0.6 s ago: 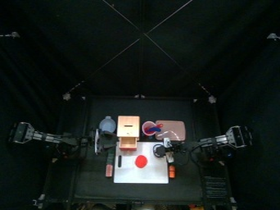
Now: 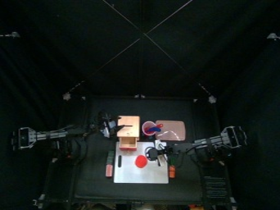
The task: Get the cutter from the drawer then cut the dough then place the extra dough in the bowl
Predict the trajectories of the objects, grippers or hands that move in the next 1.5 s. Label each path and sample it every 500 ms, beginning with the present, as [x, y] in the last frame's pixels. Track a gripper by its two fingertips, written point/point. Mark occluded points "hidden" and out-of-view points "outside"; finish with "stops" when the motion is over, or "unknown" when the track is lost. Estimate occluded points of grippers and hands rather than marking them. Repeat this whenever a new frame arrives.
wooden drawer with red front: [128, 142] [128, 142] [128, 141] [128, 134]
right gripper: [158, 156]/[158, 154] [145, 163]/[145, 161] [134, 153]/[133, 151] [133, 146]/[132, 143]

